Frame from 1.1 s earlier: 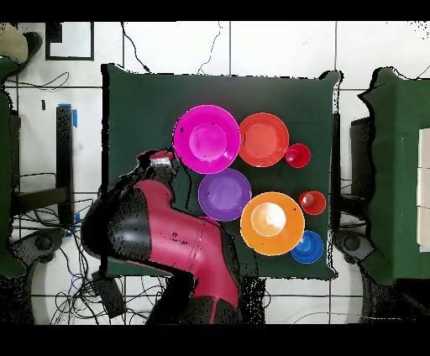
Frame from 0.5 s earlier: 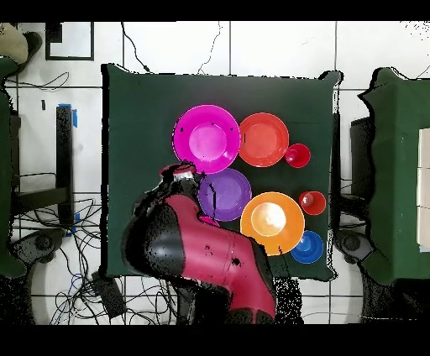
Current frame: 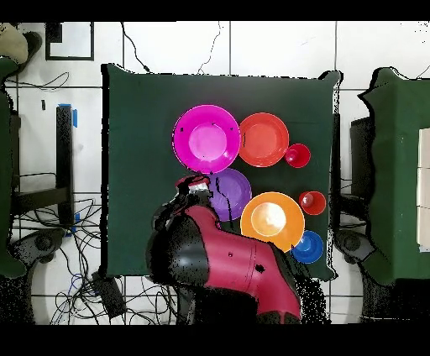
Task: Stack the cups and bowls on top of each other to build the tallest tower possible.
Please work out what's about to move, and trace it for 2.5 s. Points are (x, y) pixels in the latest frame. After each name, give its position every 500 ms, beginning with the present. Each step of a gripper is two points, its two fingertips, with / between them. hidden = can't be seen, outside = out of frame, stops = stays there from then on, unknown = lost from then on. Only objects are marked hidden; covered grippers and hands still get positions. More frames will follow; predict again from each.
gripper: (207, 176)/(212, 190) (211, 183)/(216, 197) (216, 188)/(222, 201) (218, 189)/(225, 201) (217, 188)/(225, 200) (185, 192)/(196, 203)

